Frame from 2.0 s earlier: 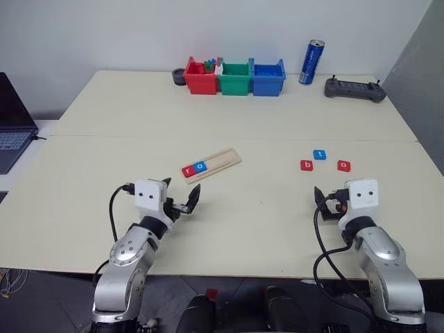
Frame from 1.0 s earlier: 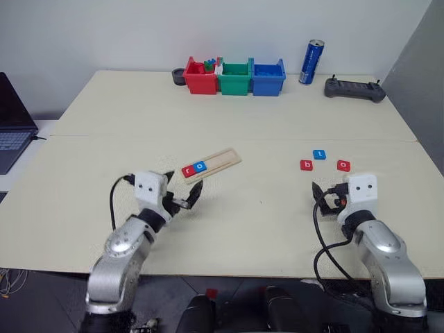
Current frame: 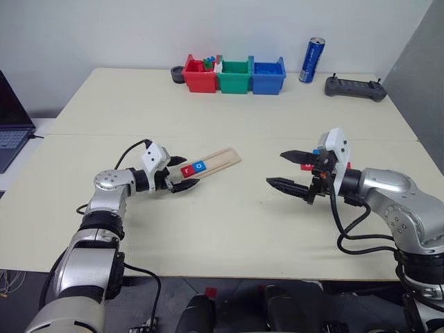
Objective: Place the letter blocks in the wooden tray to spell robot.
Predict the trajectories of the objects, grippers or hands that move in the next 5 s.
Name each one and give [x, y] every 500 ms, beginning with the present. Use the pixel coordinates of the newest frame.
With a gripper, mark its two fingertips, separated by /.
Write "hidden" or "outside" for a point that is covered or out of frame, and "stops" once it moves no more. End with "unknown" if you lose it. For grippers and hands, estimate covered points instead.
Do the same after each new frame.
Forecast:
wooden tray: [211, 166] [210, 166] [210, 166] [210, 165] [210, 165] [210, 165] [210, 165] [210, 165] [227, 168] [248, 188] [256, 201]
red letter r block: [189, 171] [186, 170] [186, 170] [188, 171] [188, 171] [188, 171] [188, 171] [188, 171] [203, 172] [221, 187] [228, 198]
blue letter o block: [200, 166] [198, 166] [198, 166] [199, 166] [199, 166] [199, 166] [199, 166] [199, 166] [214, 168] [234, 186] [241, 198]
left gripper: [187, 160]/[200, 180] [187, 163]/[201, 182] [189, 163]/[201, 183] [192, 162]/[202, 183] [187, 159]/[198, 180] [185, 163]/[197, 182] [185, 164]/[197, 183] [186, 164]/[196, 182] [203, 164]/[210, 185] [223, 178]/[225, 202] [231, 189]/[230, 214]
right gripper: [266, 179]/[280, 155] [262, 183]/[275, 157] [261, 182]/[275, 157] [261, 182]/[275, 156] [260, 181]/[274, 156] [260, 181]/[275, 156] [261, 182]/[275, 156] [261, 182]/[275, 156] [265, 188]/[277, 160] [269, 199]/[279, 169] [274, 210]/[282, 178]

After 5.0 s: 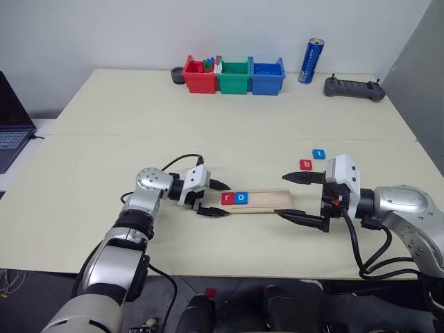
red letter b block: [306, 165] [306, 165] [306, 165] [306, 165] [306, 165] [306, 165] [306, 165] [306, 165] [307, 164] [319, 199] [317, 207]
left gripper: [231, 189]/[230, 214] [232, 192]/[231, 216] [234, 194]/[232, 218] [234, 194]/[232, 221] [230, 176]/[228, 207] [234, 176]/[242, 207] [231, 180]/[243, 209] [225, 183]/[241, 211] [225, 183]/[240, 212] [225, 187]/[240, 216] [226, 188]/[241, 218]
right gripper: [274, 210]/[282, 178] [273, 212]/[281, 178] [272, 212]/[280, 179] [272, 212]/[280, 180] [279, 206]/[290, 175] [284, 181]/[311, 167] [289, 171]/[322, 165] [291, 166]/[321, 164] [300, 166]/[314, 165] [312, 201]/[328, 200] [303, 207]/[333, 207]

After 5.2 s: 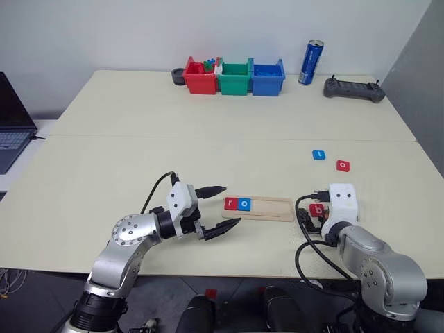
red letter b block: [316, 210] [321, 212] [320, 212] [319, 212] [318, 212] [303, 210] [277, 205] [262, 202] stops
right gripper: [299, 209]/[334, 210] [308, 188]/[328, 168] [314, 210]/[320, 182] [315, 225]/[316, 197] [315, 223]/[315, 203] [300, 217]/[301, 204] [274, 212]/[276, 198] [259, 209]/[261, 195] stops

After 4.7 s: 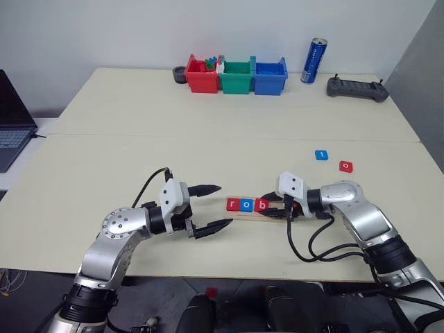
red letter o block: [345, 166] [345, 166] [345, 166] hidden [345, 166] [342, 165] [342, 165] [339, 167] [332, 184] [317, 205] [319, 207]
left gripper: [221, 188]/[233, 219] [221, 188]/[233, 219] [221, 188]/[233, 219] [228, 183]/[239, 216] [237, 180]/[245, 213] [235, 182]/[244, 214] stops
right gripper: [259, 212]/[260, 198] [259, 213]/[262, 193] [260, 215]/[264, 187] [297, 193]/[319, 175] [330, 177]/[371, 174] [325, 164]/[361, 164] [330, 163]/[353, 166] [332, 167]/[347, 169] [324, 184]/[340, 186] [309, 203]/[326, 204] [305, 195]/[330, 189]

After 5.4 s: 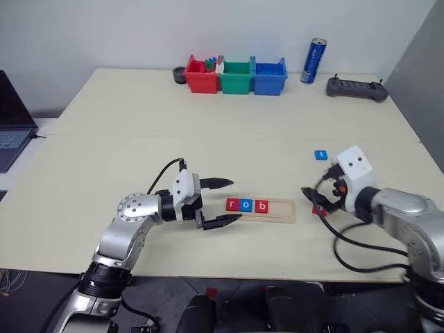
red letter o block: [320, 208] [320, 209] [320, 208] [319, 208] [318, 210] [317, 213] [317, 213] [316, 212] [299, 208] [282, 204] [279, 205]
right gripper: [302, 188]/[333, 177] [316, 215]/[326, 189] [314, 221]/[321, 194] [315, 216]/[319, 200] [314, 219]/[318, 200] [313, 224]/[317, 198] [311, 225]/[315, 202] [311, 220]/[315, 204] [296, 214]/[299, 200] [279, 212]/[281, 197] [276, 212]/[278, 198]

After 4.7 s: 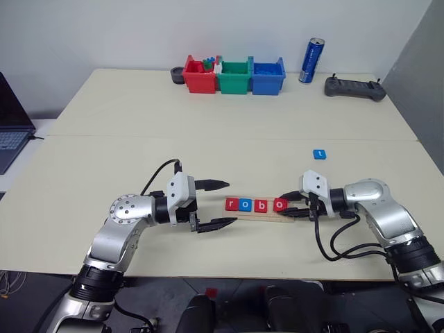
red letter o block: [280, 205] [278, 205] [278, 207] [278, 207] [278, 207] [277, 206] [277, 206] [276, 206] [272, 206] stops
right gripper: [277, 212]/[279, 198] [275, 212]/[277, 198] [275, 219]/[276, 195] [285, 214]/[287, 185] [280, 215]/[281, 212] [277, 214]/[277, 212] [284, 211]/[284, 208] [284, 208]/[284, 206] [281, 207]/[281, 204] [284, 204]/[286, 200] [298, 176]/[325, 167]

